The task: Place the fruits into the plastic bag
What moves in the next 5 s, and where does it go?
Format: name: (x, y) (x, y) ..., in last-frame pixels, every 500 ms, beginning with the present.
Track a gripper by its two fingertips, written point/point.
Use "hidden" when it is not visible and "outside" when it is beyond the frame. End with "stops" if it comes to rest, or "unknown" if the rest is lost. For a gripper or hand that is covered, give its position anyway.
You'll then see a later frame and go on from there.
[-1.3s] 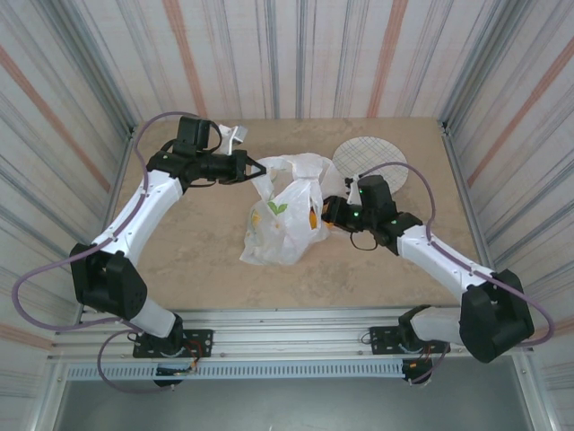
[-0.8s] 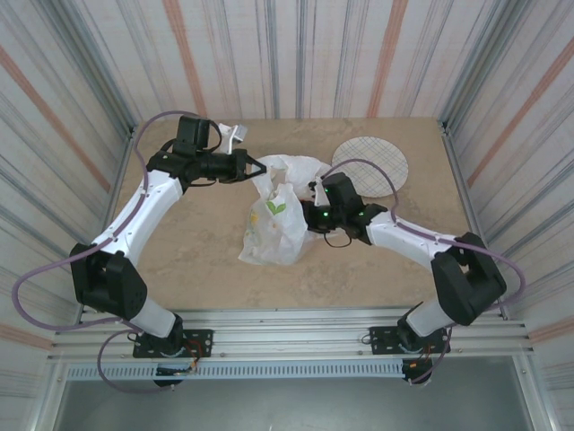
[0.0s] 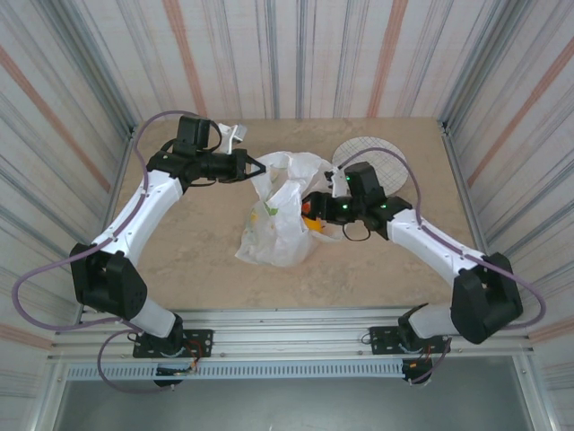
white plastic bag: (287, 208) (287, 208) (287, 208) (283, 197) (276, 193) (279, 202) (278, 206) stops
red fruit: (307, 209) (306, 210) (306, 211) (302, 205) (295, 200) (296, 202) (295, 203) (293, 203) (292, 204) (292, 204) hidden
orange fruit: (312, 223) (312, 223) (311, 224) (289, 213) (269, 207) (258, 211) (253, 212) stops
green fruit: hidden hidden hidden (265, 221) (285, 216) hidden hidden hidden hidden hidden hidden
robot's left gripper: (264, 170)/(264, 170) (260, 168)/(260, 168) (260, 168)/(260, 168) (250, 162)/(250, 162) (238, 156)/(238, 156) (244, 169)/(245, 168) (206, 160)/(229, 152) (156, 208)/(186, 195) (156, 215)/(188, 207) (170, 209)/(199, 206) (172, 204)/(202, 203)
robot's right gripper: (295, 209)/(314, 213) (331, 209)/(351, 210) (325, 227)/(336, 229) (320, 206)/(320, 206) (308, 181)/(309, 181) (317, 191)/(324, 192) (345, 171)/(371, 172) (385, 193)/(419, 198) (389, 209)/(420, 215) (385, 196)/(415, 200) (384, 198)/(414, 202)

